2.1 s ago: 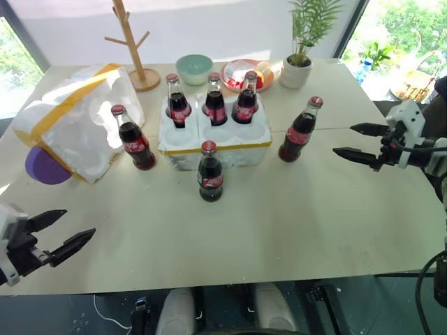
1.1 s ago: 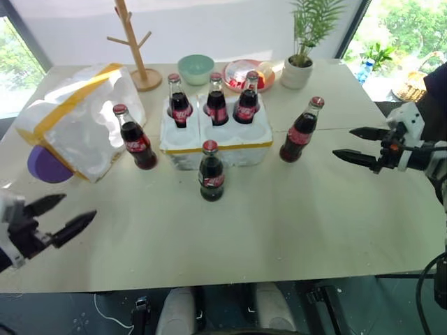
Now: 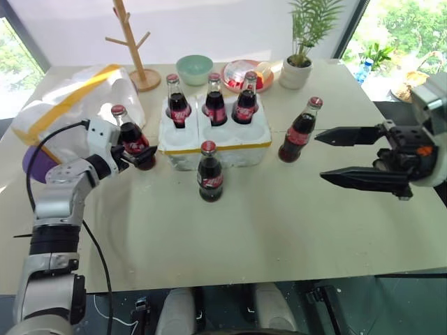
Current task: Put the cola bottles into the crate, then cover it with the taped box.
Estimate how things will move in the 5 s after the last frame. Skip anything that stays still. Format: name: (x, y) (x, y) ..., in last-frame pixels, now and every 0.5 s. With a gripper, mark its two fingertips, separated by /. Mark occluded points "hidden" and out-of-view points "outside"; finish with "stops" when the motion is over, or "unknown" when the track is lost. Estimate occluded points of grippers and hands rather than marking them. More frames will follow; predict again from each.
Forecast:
glass cola bottle: (135, 141) (129, 151) (145, 131) (169, 109) (179, 120) (181, 125) (180, 125) stops
glass cola bottle: (210, 174) (210, 174) (213, 173) (216, 173) (213, 173) (213, 172) (212, 172) (217, 135) (224, 91) (216, 118) (217, 122)
left gripper: (134, 133)/(158, 147) (133, 145)/(151, 159) (151, 128)/(167, 143) (175, 109)/(189, 123) (174, 114)/(187, 133) (154, 140)/(162, 168) (144, 155)/(152, 187) (145, 144)/(157, 174) (146, 131)/(160, 160) (148, 129)/(164, 157) (162, 125)/(175, 155)
right gripper: (314, 138)/(319, 174) (310, 132)/(312, 169) (311, 136)/(310, 171) (314, 137)/(310, 172) (294, 144)/(287, 177) (248, 158)/(240, 188) (214, 165)/(205, 192) (211, 131)/(200, 152) (215, 91)/(204, 106) (219, 114)/(207, 131) (267, 124)/(247, 140)

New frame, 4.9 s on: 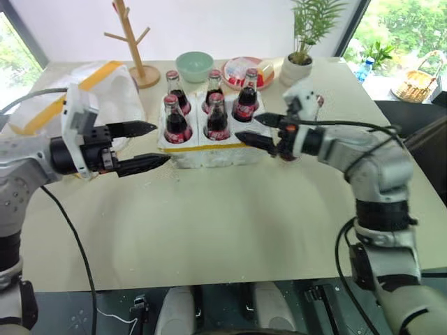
glass cola bottle: (299, 131) (299, 131) (299, 131) (303, 118) (273, 94) (251, 113) (252, 121) stops
white foam box with yellow tape: (78, 121) (78, 121) (78, 121) (78, 121) (78, 121) (78, 121) (78, 121) (78, 121) (78, 121) (87, 117) (143, 17)
left gripper: (157, 127)/(171, 156) (183, 118)/(193, 149) (189, 119)/(198, 151) (187, 123)/(197, 155) (184, 122)/(195, 154) (179, 122)/(190, 155) (115, 136)/(126, 165) (19, 154)/(29, 176) (42, 148)/(58, 170) (53, 153)/(60, 160) (98, 46)/(103, 54)
right gripper: (254, 117)/(235, 134) (322, 151)/(297, 163) (307, 126)/(288, 134) (304, 112)/(285, 121) (268, 90)/(251, 101) (247, 108)/(232, 122) (258, 104)/(248, 127) (281, 90)/(280, 122) (284, 89)/(281, 126) (298, 99)/(291, 134) (331, 107)/(319, 132)

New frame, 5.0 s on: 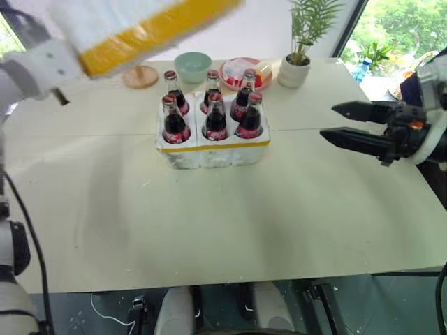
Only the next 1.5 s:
white foam box with yellow tape: (143, 17) (199, 54) (218, 85) (215, 100)
left gripper: (98, 46)/(103, 54) (126, 59)/(128, 68) (142, 74)/(145, 87) (132, 100)/(139, 134)
right gripper: (331, 107)/(319, 132) (331, 115)/(319, 137) (329, 115)/(316, 137) (328, 123)/(315, 144)

